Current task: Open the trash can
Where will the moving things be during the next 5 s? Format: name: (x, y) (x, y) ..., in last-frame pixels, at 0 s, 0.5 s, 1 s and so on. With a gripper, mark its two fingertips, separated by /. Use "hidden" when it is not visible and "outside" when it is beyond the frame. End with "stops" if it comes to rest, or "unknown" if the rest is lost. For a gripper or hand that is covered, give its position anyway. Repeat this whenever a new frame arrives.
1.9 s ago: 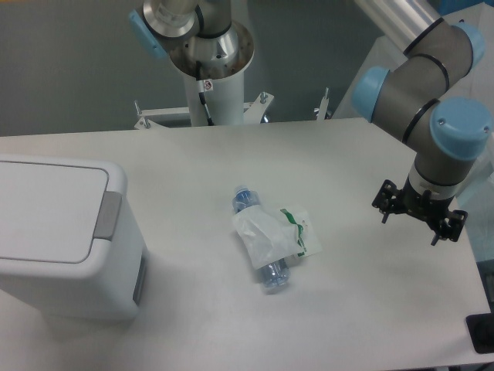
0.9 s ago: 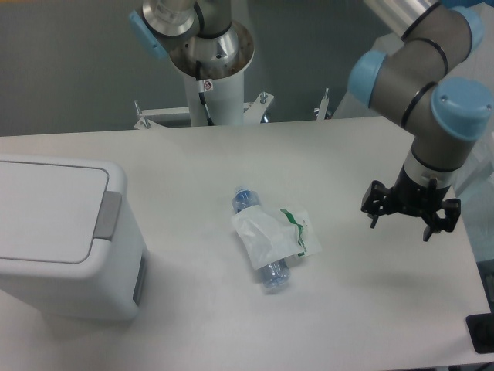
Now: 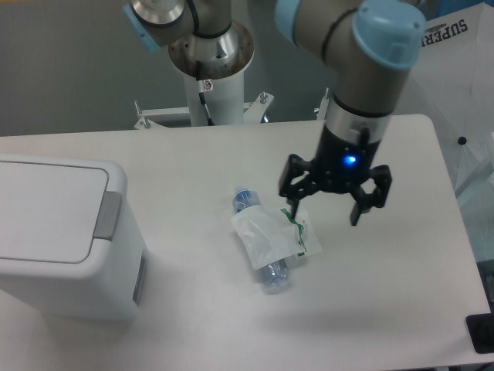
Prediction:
white trash can lid: (46, 211) (46, 211) (46, 211) (46, 211) (46, 211) (22, 199) hidden hidden hidden hidden hidden
gripper: (350, 218)/(294, 212) (285, 222)/(226, 215) (219, 228)/(160, 217) (184, 222)/(127, 209) (181, 229)/(124, 216) (179, 232)/(123, 219) (178, 235)/(122, 222) (202, 233)/(144, 223) (286, 241)/(228, 238) (325, 260)/(275, 262) (346, 254)/(299, 255)

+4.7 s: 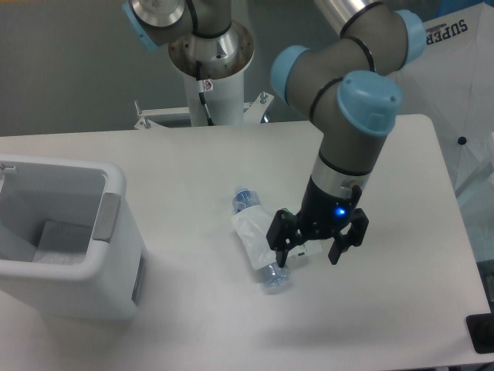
white and green plastic bag: (275, 235) (275, 235) (275, 235) (275, 235) (275, 235) (277, 236) (278, 237) (281, 238) (285, 238) (290, 236) (277, 229)
clear blue plastic bottle: (261, 240) (261, 240) (261, 240) (261, 240) (261, 240) (265, 240) (269, 241) (271, 243) (272, 243) (263, 243) (248, 243)
gripper: (334, 261)/(286, 264) (347, 253)/(301, 252) (346, 240)/(303, 239) (323, 242)/(281, 239) (303, 245)/(262, 240) (299, 245)/(261, 241) (289, 246)/(272, 245) (291, 244)/(274, 243) (294, 240)/(284, 239) (294, 235)/(287, 234) (285, 217)/(277, 217)

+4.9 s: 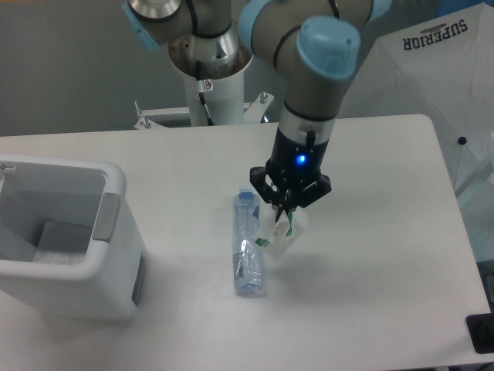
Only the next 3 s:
white and green plastic bag: (283, 230) (231, 221) (175, 209) (106, 192) (62, 180) (59, 179) (167, 210)
gripper: (287, 218)/(279, 218) (264, 203)/(256, 201) (178, 166)/(167, 162) (105, 155)/(91, 149) (61, 150)/(47, 143) (59, 149)/(45, 142) (176, 169)/(163, 164)

